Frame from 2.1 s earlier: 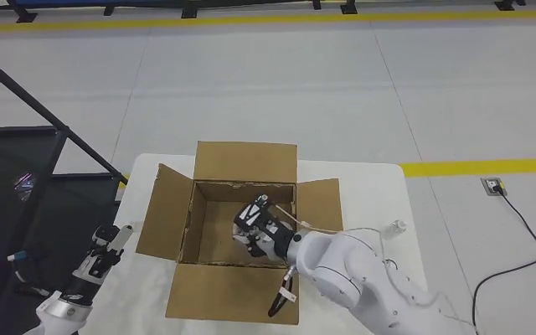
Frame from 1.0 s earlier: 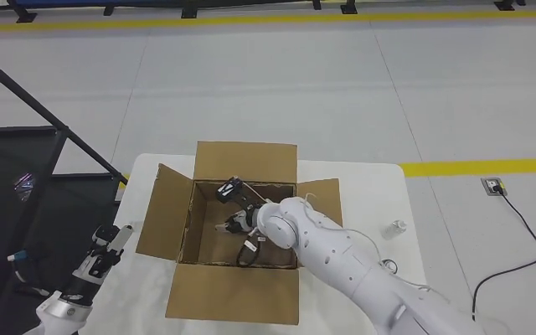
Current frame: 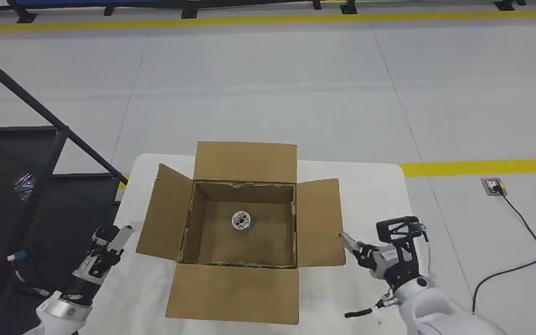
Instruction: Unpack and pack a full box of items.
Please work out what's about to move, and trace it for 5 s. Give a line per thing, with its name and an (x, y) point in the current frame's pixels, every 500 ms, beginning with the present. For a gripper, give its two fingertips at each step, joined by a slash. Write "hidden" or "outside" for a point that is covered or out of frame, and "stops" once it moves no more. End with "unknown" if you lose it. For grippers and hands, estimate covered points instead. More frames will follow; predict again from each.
silver-topped can: hidden hidden (389, 268) (354, 245) (311, 216) (276, 204) (261, 212) stops
small clear bottle: (394, 229) (394, 229) (394, 229) (394, 229) (394, 229) (394, 229) (394, 229) (394, 229) (394, 229) (393, 227) (388, 215)
robot's right gripper: (337, 236)/(392, 224) (373, 258)/(420, 269) (369, 261)/(403, 269) (386, 248)/(399, 250) (354, 210)/(368, 206) (255, 208)/(265, 200) (254, 219)/(265, 211) (245, 224)/(271, 205) (292, 214)/(343, 194) (379, 225)/(433, 238) (379, 221)/(415, 232)

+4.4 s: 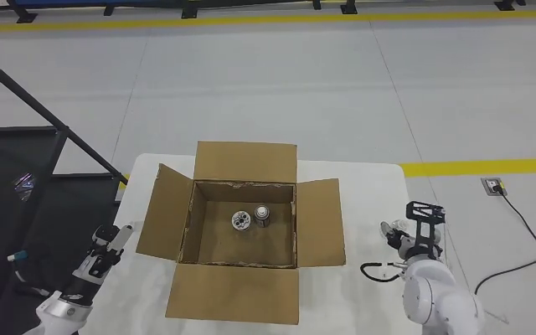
small clear bottle: (394, 229) (389, 217) (384, 205) (333, 205) (267, 228) (254, 232) stops
robot's left gripper: (113, 227)/(129, 228) (113, 227)/(129, 228) (113, 227)/(129, 228) (113, 227)/(129, 228) (113, 227)/(129, 228) (113, 227)/(129, 228) (134, 228)/(158, 233) (174, 236)/(201, 249) (187, 236)/(216, 247) stops
robot's right gripper: (380, 224)/(437, 237) (376, 222)/(419, 235) (391, 208)/(399, 210) (275, 208)/(283, 202) (245, 234)/(251, 226) (240, 246)/(261, 222) (238, 253)/(272, 209) (322, 225)/(353, 205) (318, 234)/(328, 209) (253, 249)/(266, 214) (234, 249)/(253, 220)

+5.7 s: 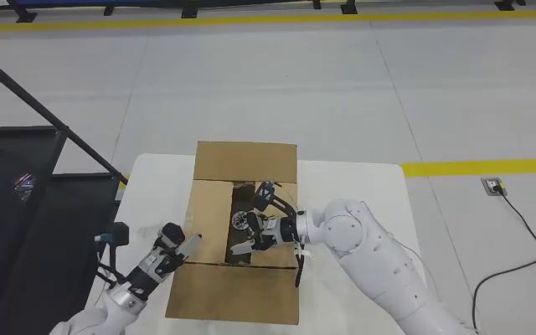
robot's left gripper: (176, 227)/(201, 237) (122, 222)/(132, 231) (117, 220)/(126, 231) (126, 228)/(138, 238) (159, 279)/(169, 299) (182, 294)/(188, 317) (179, 279)/(173, 297) (181, 249)/(181, 252) (186, 245)/(190, 247) (186, 240)/(194, 243) (187, 234)/(201, 234)
robot's right gripper: (232, 253)/(250, 219) (232, 253)/(250, 219) (232, 253)/(250, 219) (242, 226)/(261, 191) (291, 164)/(315, 153) (286, 165)/(304, 161) (292, 163)/(294, 163) (293, 166)/(288, 160) (285, 178)/(283, 167) (277, 191)/(280, 177) (270, 208)/(276, 200)

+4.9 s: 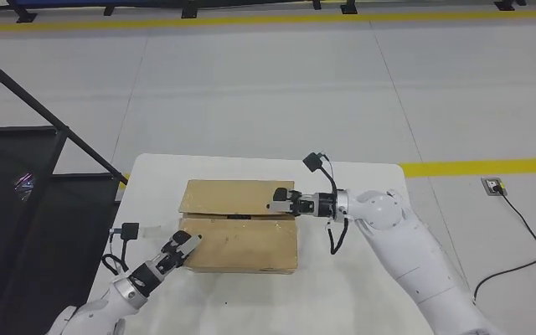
clear packing tape strip: (160, 229) (160, 229) (160, 229) (160, 229) (159, 229) (150, 228) (130, 216) (140, 204) (157, 192) (190, 188) (211, 200)
robot's left gripper: (188, 236)/(200, 237) (186, 228)/(198, 226) (135, 231)/(135, 213) (153, 257)/(153, 232) (167, 240)/(153, 212) (158, 227)/(134, 205) (133, 211)/(106, 195) (145, 201)/(128, 187) (162, 197)/(154, 185) (182, 196)/(181, 183) (200, 196)/(204, 182)
robot's right gripper: (269, 207)/(275, 197) (270, 220)/(278, 215) (271, 219)/(279, 217) (271, 219)/(279, 217) (271, 219)/(279, 217) (271, 219)/(279, 217) (271, 219)/(279, 217) (271, 219)/(279, 217) (271, 221)/(278, 216) (276, 232)/(282, 224) (279, 230)/(284, 224)

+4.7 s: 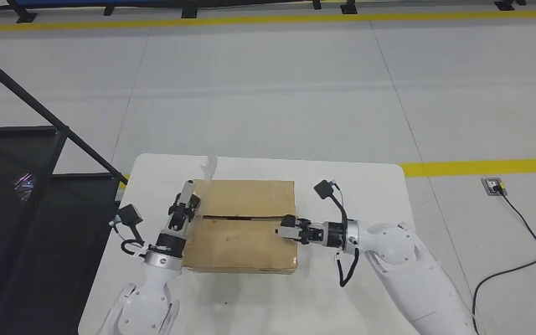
clear packing tape strip: (204, 186) (216, 209) (229, 231) (234, 240) (234, 240) (234, 240) (234, 240) (234, 240) (235, 240) (237, 235) (237, 230)
robot's left gripper: (190, 196)/(190, 182) (208, 197)/(214, 185) (198, 197)/(199, 188) (137, 210)/(119, 204) (128, 225)/(107, 216) (136, 225)/(117, 215) (141, 227)/(124, 215) stops
robot's right gripper: (278, 232)/(283, 225) (280, 230)/(285, 224) (284, 233)/(285, 225) (289, 248)/(290, 226) (254, 272)/(281, 222) (254, 265)/(281, 212) (251, 266)/(272, 218) (248, 257)/(257, 233) (252, 246)/(253, 246) (247, 234)/(247, 234) (246, 234)/(247, 234)

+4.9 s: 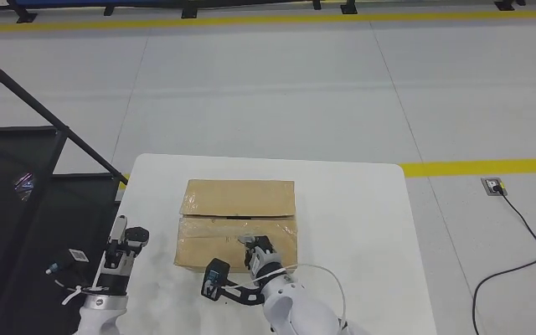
clear packing tape strip: (238, 231) (236, 226) (232, 221) (226, 218) (220, 216) (213, 215) (214, 214) (225, 212) (209, 208) (175, 202) (166, 198)
robot's left gripper: (139, 230)/(120, 217) (151, 223)/(137, 210) (171, 219)/(158, 208) (176, 220)/(159, 207) (173, 224)/(150, 209) (179, 222)/(158, 207) (184, 222)/(165, 206) (177, 223)/(152, 210) (177, 224)/(154, 211) (172, 226)/(146, 211) (173, 232)/(147, 219)
robot's right gripper: (246, 234)/(247, 233) (236, 226)/(236, 226) (217, 215)/(217, 215) (204, 202)/(204, 202) (182, 200)/(182, 200) (178, 202)/(177, 201) (170, 207)/(169, 207) (194, 196)/(194, 196) (180, 195)/(180, 195) (157, 196)/(157, 196) (151, 194)/(150, 193)

